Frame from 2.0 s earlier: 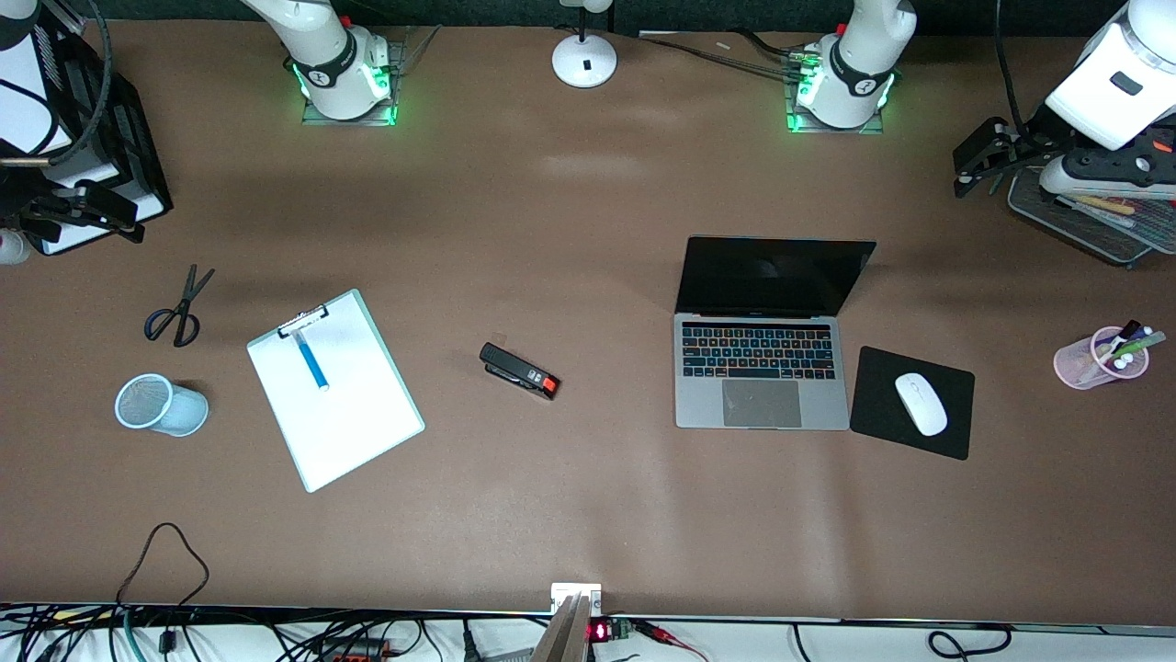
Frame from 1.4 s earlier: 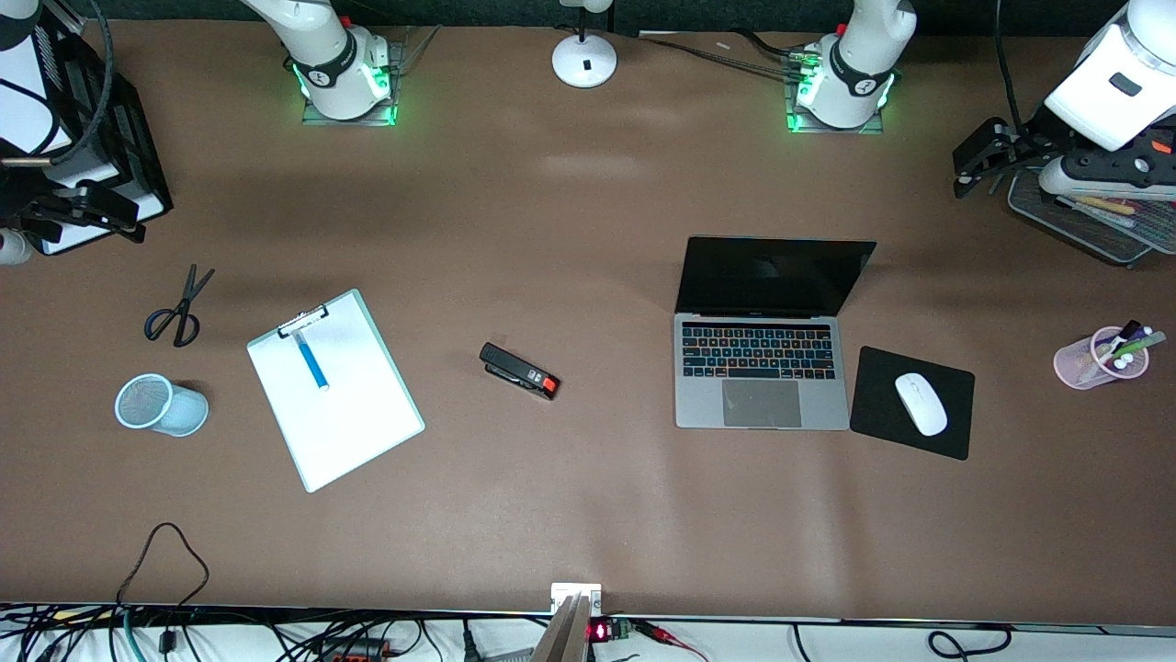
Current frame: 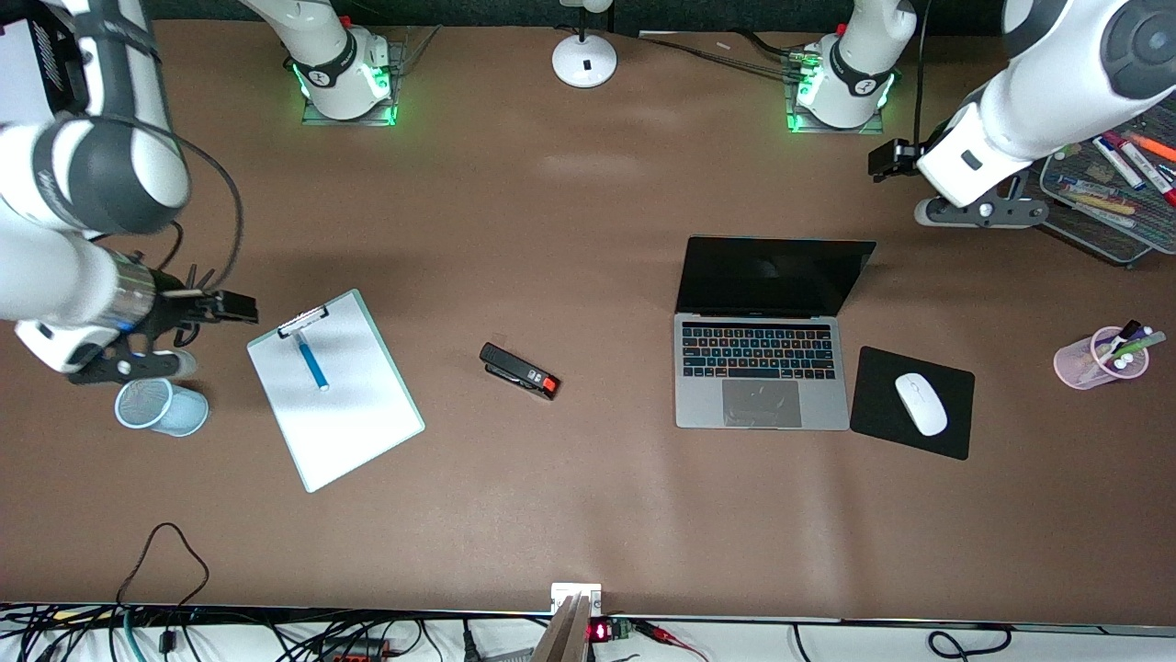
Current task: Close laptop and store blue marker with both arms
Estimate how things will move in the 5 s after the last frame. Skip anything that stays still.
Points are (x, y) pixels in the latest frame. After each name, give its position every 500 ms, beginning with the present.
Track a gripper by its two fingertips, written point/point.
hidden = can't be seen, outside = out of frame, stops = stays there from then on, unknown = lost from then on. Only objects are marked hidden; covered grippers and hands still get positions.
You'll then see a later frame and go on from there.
silver laptop: (766, 333) (766, 333) (766, 333) (766, 333) (766, 333) (766, 334) (765, 340) (763, 352) (763, 360) stops
robot's left gripper: (878, 176)/(944, 177) (837, 186)/(898, 184) (802, 196)/(859, 191) (790, 209)/(846, 203) (782, 225)/(835, 220) (779, 237)/(832, 232) (774, 248)/(827, 244) (768, 275)/(821, 271) (765, 308)/(814, 303) (762, 336)/(809, 329) (755, 357)/(799, 349)
robot's right gripper: (190, 323)/(251, 317) (232, 364)/(287, 347) (258, 379)/(308, 361) (268, 392)/(318, 374) (280, 400)/(326, 380) (297, 398)/(335, 380) (304, 396)/(330, 382) (307, 391)/(331, 377) (309, 387)/(326, 376) stops

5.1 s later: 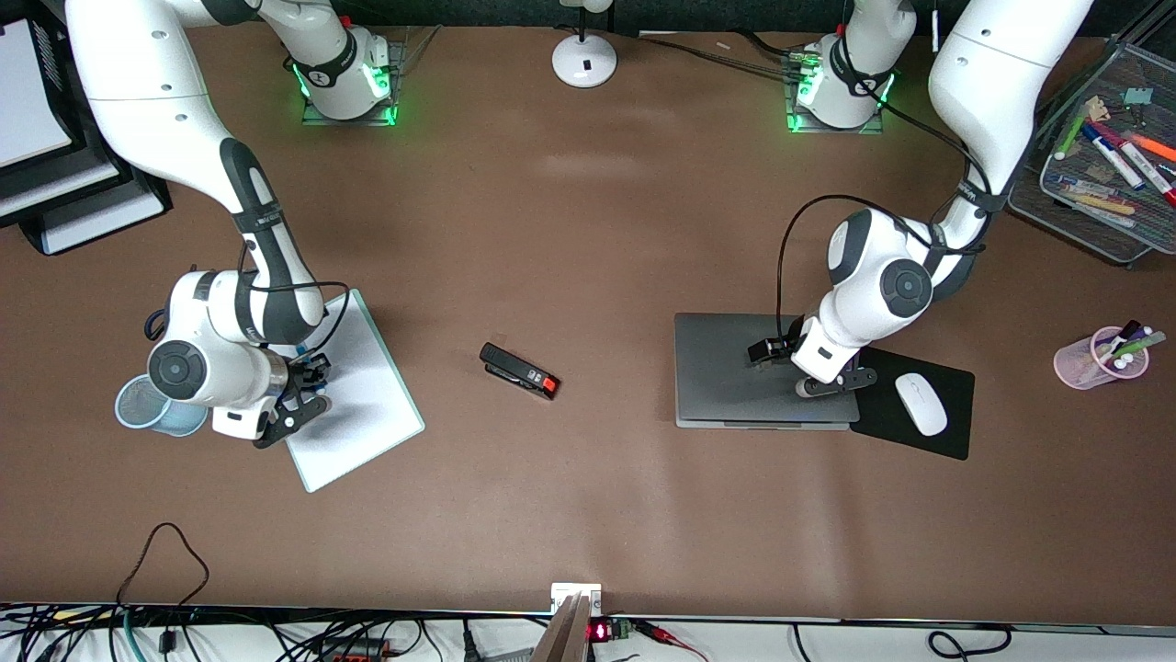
blue marker: hidden (266, 373) (224, 384) (183, 374) (147, 352) (145, 368) (145, 380) (154, 388) (146, 397) (154, 396) (161, 398)
robot's left gripper: (754, 361)/(797, 353) (755, 364)/(798, 357) (771, 366)/(818, 360) (813, 346)/(866, 338) (896, 308)/(958, 297) (961, 266)/(1033, 257) (998, 227)/(1081, 218) (996, 220)/(1078, 210) (977, 209)/(1061, 203) (982, 207)/(1064, 205) (974, 211)/(1056, 211)
robot's right gripper: (311, 386)/(319, 382) (277, 396)/(286, 390) (232, 389)/(239, 379) (204, 386)/(209, 374) (167, 362)/(171, 350) (151, 376)/(155, 366) (152, 384)/(156, 373) (159, 392)/(163, 382) (145, 403)/(148, 393) (154, 400)/(158, 390) (165, 400)/(169, 388)

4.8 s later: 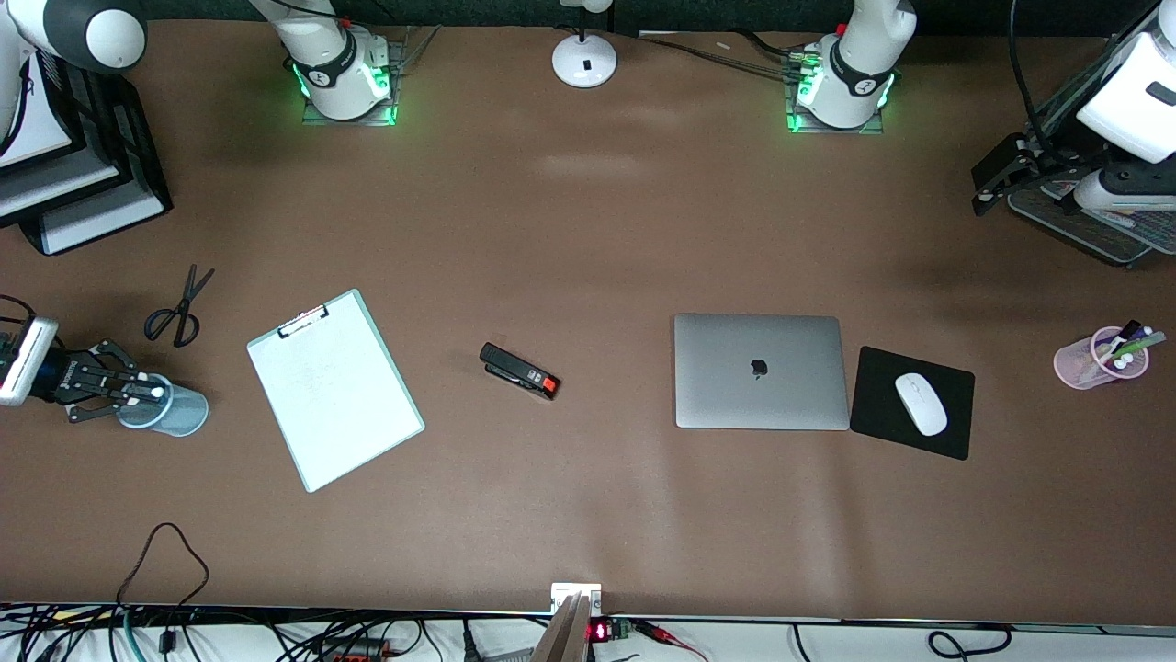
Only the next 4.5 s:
robot's right gripper: (163, 399)/(166, 389) (159, 406)/(168, 382) (115, 408)/(135, 353) (84, 384)/(106, 323) (121, 360)/(153, 301) (169, 347)/(212, 297) (199, 303)/(260, 276) (113, 275)/(188, 269) (74, 240)/(150, 238) (72, 213)/(147, 212)

